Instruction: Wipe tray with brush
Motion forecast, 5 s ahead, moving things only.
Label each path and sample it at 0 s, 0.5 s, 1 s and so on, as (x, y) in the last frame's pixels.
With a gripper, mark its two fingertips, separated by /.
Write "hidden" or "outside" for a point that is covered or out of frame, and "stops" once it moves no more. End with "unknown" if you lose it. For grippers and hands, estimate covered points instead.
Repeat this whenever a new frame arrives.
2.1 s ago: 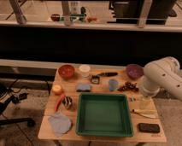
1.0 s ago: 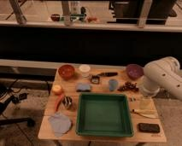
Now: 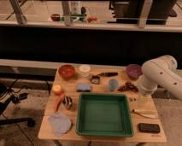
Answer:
robot's right gripper: (140, 105)/(135, 84) (134, 100)/(129, 81) (122, 90)/(118, 73) (114, 85)/(111, 70) (117, 88)/(114, 72) (113, 86)/(110, 70) (106, 80)/(102, 65) (104, 77)/(101, 63) (101, 77)/(99, 63) (102, 77)/(100, 64) (105, 79)/(103, 66)

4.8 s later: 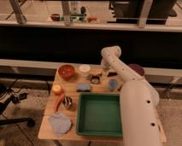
dish brush with black handle: (103, 76) (103, 76) (103, 76) (103, 76) (103, 76) (104, 75) (104, 74) (104, 70) (109, 76) (115, 83) (119, 88)
robot's right gripper: (103, 78)/(101, 65) (105, 79)/(103, 66) (105, 80)/(103, 67) (106, 79)/(105, 71) (107, 80)/(105, 72) (106, 76)/(106, 74) (107, 71)/(106, 70) (108, 66)/(108, 65) (114, 71)/(114, 70) (121, 79)/(121, 77) (125, 83)/(125, 82)

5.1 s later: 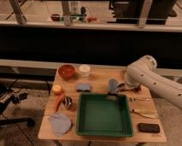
dish brush with black handle: (120, 89) (125, 93) (118, 92) (113, 93) (112, 95) (107, 95) (100, 94) (99, 94) (101, 97) (103, 99) (103, 99)
robot's right gripper: (126, 84)/(126, 82) (132, 89)/(131, 87) (123, 87)/(123, 86) (117, 88)/(117, 87) (115, 90)/(115, 89) (111, 90)/(110, 89) (103, 89)/(102, 88) (101, 89)/(101, 87) (105, 92)/(104, 91) (106, 93)/(105, 92) (106, 93)/(105, 92)

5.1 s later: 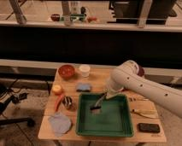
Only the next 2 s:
dish brush with black handle: (103, 99) (103, 99) (96, 105) (92, 111) (92, 113)
robot's right gripper: (106, 93)/(105, 92) (106, 93)/(105, 92) (99, 97)/(98, 96) (95, 103)/(94, 101) (95, 104)/(95, 103)

